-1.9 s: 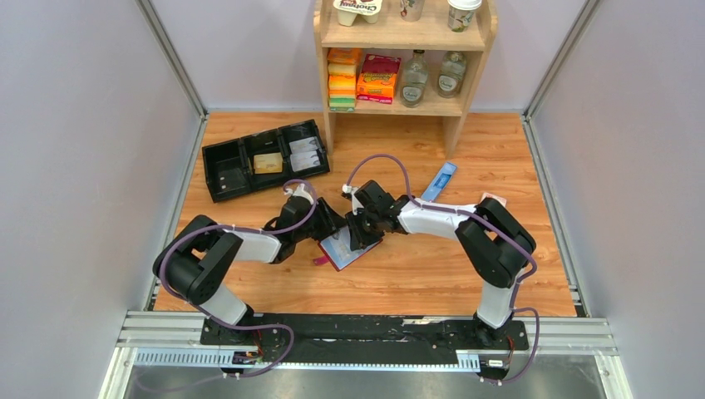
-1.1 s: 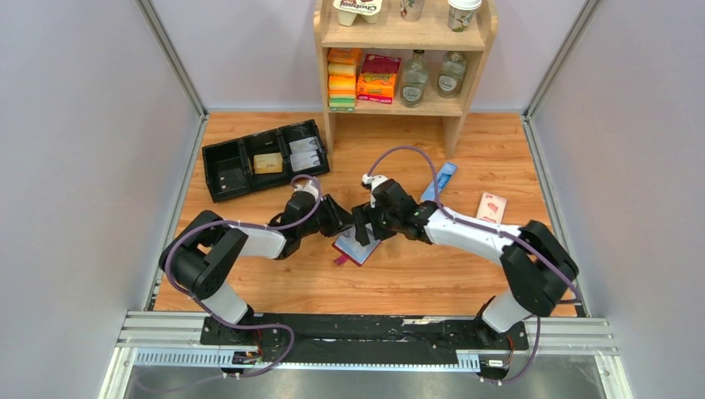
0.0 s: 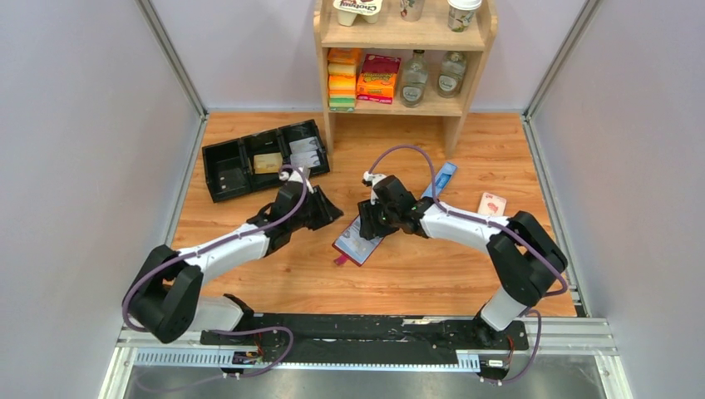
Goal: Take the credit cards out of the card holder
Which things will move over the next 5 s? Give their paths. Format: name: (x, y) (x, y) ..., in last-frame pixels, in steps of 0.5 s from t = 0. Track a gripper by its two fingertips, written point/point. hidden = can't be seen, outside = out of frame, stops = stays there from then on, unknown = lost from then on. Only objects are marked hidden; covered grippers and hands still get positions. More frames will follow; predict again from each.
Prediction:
robot's left gripper: (336, 215)/(342, 213) (321, 240)/(327, 238) (327, 240)/(334, 238) (337, 242)/(338, 242) (339, 244)/(339, 244) (338, 244)/(338, 244) (337, 245)/(337, 245) (336, 245)/(336, 245) (337, 244)/(337, 244) (337, 244)/(337, 244) (342, 241)/(346, 241)
robot's right gripper: (361, 234)/(374, 229) (352, 249)/(364, 245) (348, 238)/(358, 236) (348, 234)/(357, 233) (345, 237)/(353, 237) (347, 236)/(349, 236) (346, 239)/(348, 239) (349, 240)/(351, 241) (353, 240)/(353, 240) (363, 236)/(363, 236) (363, 237)/(363, 237)

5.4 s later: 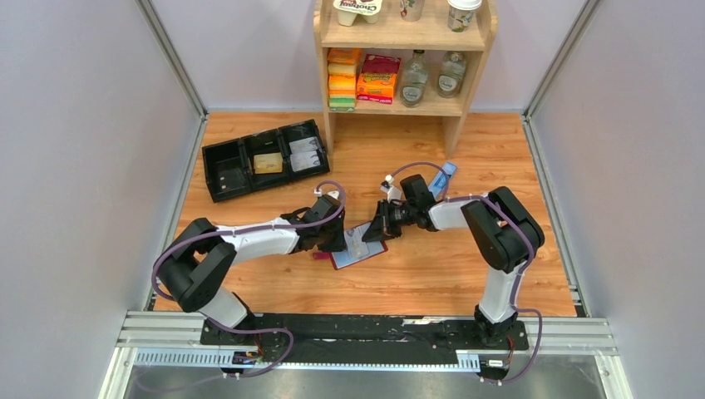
white printed credit card: (357, 246) (357, 244) (366, 234) (373, 216) (370, 189) (370, 180) (369, 179) (362, 179) (333, 170) (314, 158) (307, 151)
robot's left gripper: (346, 248)/(346, 248) (345, 248)/(345, 248) (342, 249)/(342, 249) (334, 223)/(346, 221) (349, 205)/(357, 201) (360, 196)/(365, 191) (362, 192)/(364, 187) (359, 182)/(359, 182) (325, 170)/(325, 170) (300, 163)/(300, 163) (301, 148)/(301, 148)
robot's right gripper: (363, 238)/(363, 238) (355, 236)/(358, 237) (369, 230)/(369, 230) (376, 210)/(376, 210) (376, 179)/(376, 179) (376, 175)/(376, 175) (373, 175)/(373, 175) (372, 174)/(373, 175) (383, 184)/(403, 189) (407, 192)/(435, 195) (415, 196)/(445, 197)

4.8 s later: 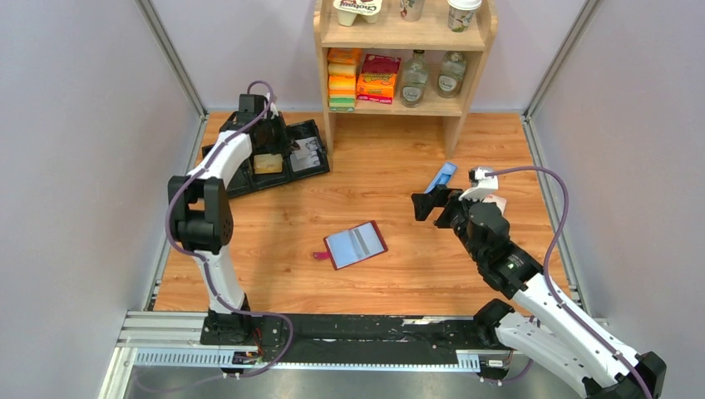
robot's left gripper: (299, 147)/(299, 147) (303, 152)/(307, 150) (284, 139)/(296, 135) (319, 195)/(333, 196) (330, 235)/(345, 237) (324, 251)/(335, 251) (331, 252)/(335, 252) stops
robot's right gripper: (414, 195)/(444, 197) (414, 197)/(445, 198) (408, 200)/(439, 200) (379, 217)/(403, 214) (365, 247)/(385, 241) (367, 253)/(383, 248) (367, 253)/(381, 248) (363, 244)/(385, 236) (365, 244)/(385, 236) (367, 246)/(383, 240) (359, 241)/(377, 234)

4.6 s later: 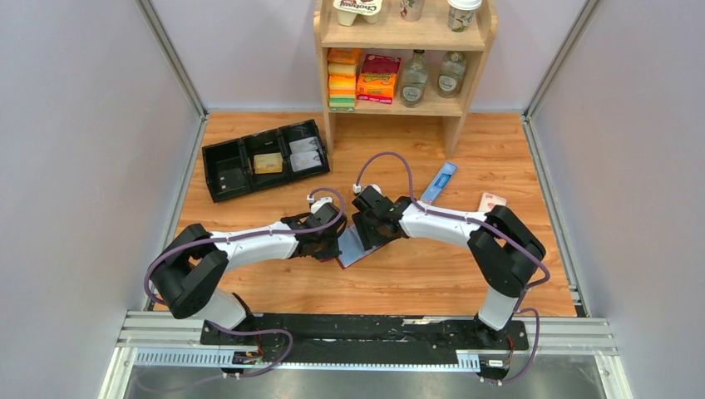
robot's left gripper: (334, 254)/(337, 254) (335, 254)/(337, 254) (337, 252)/(339, 252) (337, 253)/(339, 252) (337, 253)/(339, 253) (329, 255)/(334, 254) (335, 236)/(343, 234) (349, 241)/(352, 240) (332, 241)/(338, 239) (347, 233)/(355, 231) (345, 244)/(352, 240)
robot's right gripper: (367, 246)/(382, 239) (358, 241)/(376, 234) (361, 238)/(385, 229) (363, 242)/(381, 234) (356, 245)/(366, 240) (344, 256)/(353, 250) (364, 223)/(377, 219) (372, 232)/(380, 230) (369, 235)/(377, 234) (368, 231)/(374, 231) (368, 238)/(372, 238)

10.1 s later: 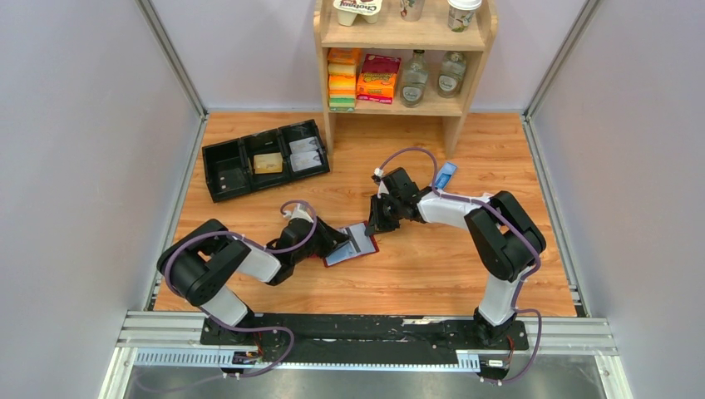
grey credit card with black stripe: (358, 239) (356, 239) (356, 239) (356, 239) (356, 237) (356, 236) (354, 236) (350, 237) (338, 235) (330, 223) (328, 217)
robot's left gripper: (349, 238)/(350, 237) (343, 237)/(343, 237) (340, 239)/(346, 233) (343, 236)/(349, 230) (347, 228)/(348, 227) (352, 227)/(352, 227) (351, 230)/(351, 230) (344, 232)/(344, 232) (325, 232)/(325, 232) (315, 215)/(315, 215) (323, 213)/(323, 213)
robot's right gripper: (366, 234)/(366, 234) (365, 234)/(365, 234) (365, 233)/(365, 233) (365, 233)/(365, 233) (364, 234)/(365, 234) (365, 234)/(366, 234) (365, 234)/(366, 234) (365, 234)/(365, 234) (362, 238)/(370, 237) (339, 251)/(357, 225) (328, 253)/(342, 226)

